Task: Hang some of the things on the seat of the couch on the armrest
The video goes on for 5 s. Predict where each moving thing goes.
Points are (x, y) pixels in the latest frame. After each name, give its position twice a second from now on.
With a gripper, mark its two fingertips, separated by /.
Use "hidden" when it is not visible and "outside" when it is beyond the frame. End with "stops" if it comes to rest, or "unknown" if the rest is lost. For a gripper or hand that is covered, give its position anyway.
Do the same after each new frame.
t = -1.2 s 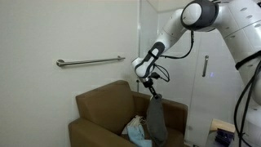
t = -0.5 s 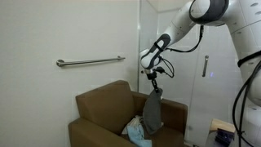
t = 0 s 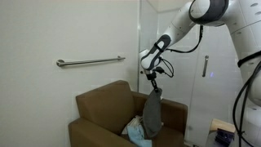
dark grey cloth: (152, 114) (149, 88) (158, 77) (159, 80) (153, 87) (152, 92) (152, 97) (155, 95) (157, 95) (154, 98) (156, 98)
gripper: (157, 92)/(157, 92) (157, 69)/(157, 69) (165, 55)/(164, 55) (162, 63)/(162, 63) (159, 70)/(159, 70) (157, 74)/(157, 74) (158, 85)/(158, 85) (165, 85)/(164, 85) (168, 82)/(167, 82) (161, 88)/(160, 88) (166, 88)/(165, 88)

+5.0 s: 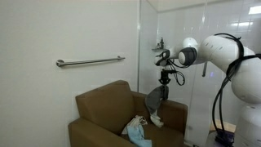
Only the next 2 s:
gripper: (166, 88)/(165, 88) (165, 87)/(162, 87) (164, 83)/(157, 84) (157, 74)/(150, 75) (148, 76)/(144, 77)

